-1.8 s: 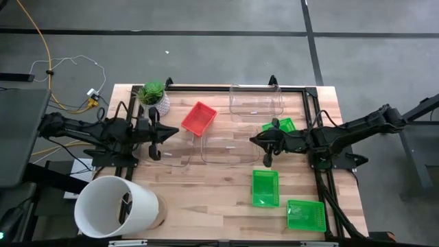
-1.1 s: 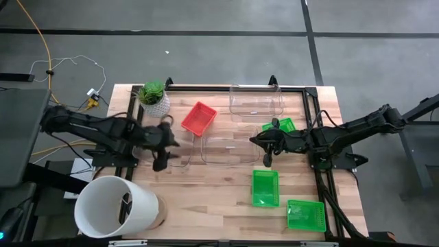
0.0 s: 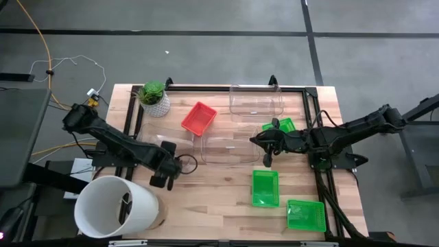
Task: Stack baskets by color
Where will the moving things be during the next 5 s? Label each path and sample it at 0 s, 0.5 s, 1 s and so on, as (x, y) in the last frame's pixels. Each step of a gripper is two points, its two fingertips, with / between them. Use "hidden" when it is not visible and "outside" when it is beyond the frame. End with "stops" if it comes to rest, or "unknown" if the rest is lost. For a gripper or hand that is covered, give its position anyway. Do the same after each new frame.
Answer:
clear plastic container: (165, 145) (167, 144) (171, 139) (176, 129) (194, 123) (224, 126) (232, 137) (222, 140) (215, 143) (217, 149) (217, 149)
clear plastic container: (230, 145) (230, 145) (230, 145) (232, 145) (233, 145) (233, 145) (230, 145) (222, 148) (217, 149) stops
robot's left gripper: (171, 161)/(168, 171) (165, 165)/(165, 166) (168, 163)/(168, 163) (169, 156)/(169, 156) (188, 150)/(188, 150) (227, 148)/(227, 148) (234, 157)/(234, 157) (224, 159)/(224, 159) (219, 163)/(219, 163) (220, 162)/(220, 166) (220, 154)/(218, 163)
robot's right gripper: (250, 140)/(250, 140) (250, 140)/(250, 140) (249, 140)/(249, 140) (250, 140)/(250, 140) (250, 132)/(250, 132) (264, 113)/(264, 113) stops

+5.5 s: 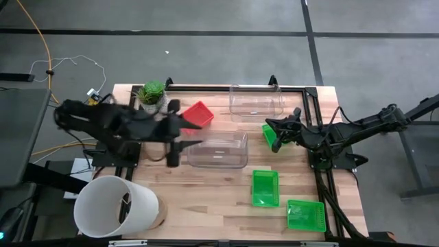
clear plastic container: (256, 102) (256, 102) (256, 102) (256, 102) (255, 102) (255, 102) (254, 102) (249, 97) (243, 93) (239, 98) (235, 104)
robot's left gripper: (204, 127)/(204, 139) (183, 135)/(182, 145) (179, 141)/(178, 150) (180, 145)/(178, 154) (180, 143)/(179, 152) stops
robot's right gripper: (265, 120)/(265, 120) (263, 123)/(263, 123) (263, 118)/(264, 118) (259, 114)/(266, 106) (263, 122)/(266, 112) (262, 117)/(263, 112) (259, 115)/(259, 115) (260, 111)/(260, 111) (253, 113)/(253, 113) (244, 134)/(244, 134) (244, 136)/(244, 136)

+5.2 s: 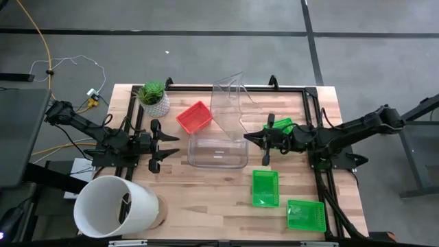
clear plastic container: (234, 107) (230, 117) (227, 126) (223, 136) (222, 140) (221, 144) stops
robot's right gripper: (244, 136)/(244, 136) (229, 145)/(229, 145) (226, 153)/(226, 153) (231, 157)/(231, 157) (229, 166)/(229, 166) (230, 166)/(230, 166) (228, 163)/(229, 153) (250, 158)/(252, 144) (268, 143)/(276, 132) (273, 135)/(283, 129) (272, 134)/(282, 128)

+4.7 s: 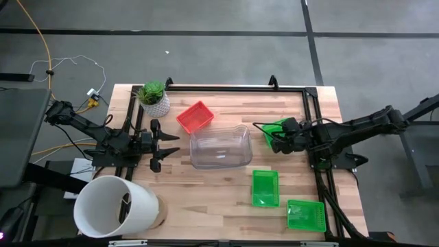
green basket: (281, 132) (281, 132) (281, 132) (282, 132) (284, 130) (283, 133) (272, 169) (270, 179) (267, 190) stops
robot's right gripper: (272, 135)/(282, 128) (278, 129)/(289, 124) (286, 123)/(298, 120) (287, 126)/(297, 122) (295, 124)/(296, 123) (295, 111)/(296, 111) (272, 159)/(272, 159) (262, 170)/(262, 170) (260, 174)/(260, 174) (261, 176)/(261, 176) (262, 178)/(262, 175)

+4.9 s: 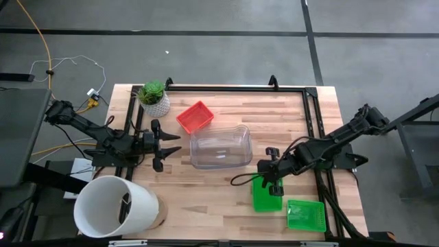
robot's left gripper: (181, 138)/(182, 147) (181, 137)/(182, 146) (181, 137)/(182, 146) (182, 143)/(182, 151) (183, 144)/(182, 153) (178, 138)/(178, 146) (172, 140)/(173, 150) stops
robot's right gripper: (262, 178)/(262, 176) (261, 177)/(261, 168) (274, 172)/(275, 163) (272, 165)/(275, 155) (247, 143)/(247, 139) (248, 141)/(248, 141) (251, 147)/(251, 147) (251, 148)/(251, 148) (262, 170)/(261, 164) (295, 198)/(299, 191) (300, 210)/(303, 202)

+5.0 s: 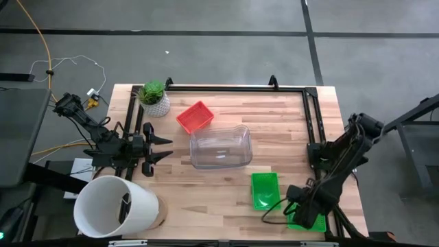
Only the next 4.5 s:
green basket: (306, 215) (306, 217) (308, 217) (292, 216) (276, 202) (268, 191) (270, 195) stops
robot's left gripper: (173, 142)/(173, 151) (173, 143)/(173, 152) (173, 143)/(173, 152) (173, 143)/(173, 152) (173, 143)/(173, 153) (173, 148)/(172, 157) stops
robot's right gripper: (300, 210)/(303, 202) (302, 206)/(303, 198) (303, 203)/(303, 199) (292, 203)/(292, 203) (276, 186)/(276, 186) (275, 180)/(275, 180) (279, 183)/(279, 183) (278, 184)/(278, 184) (278, 187)/(278, 187) (274, 183)/(275, 182)

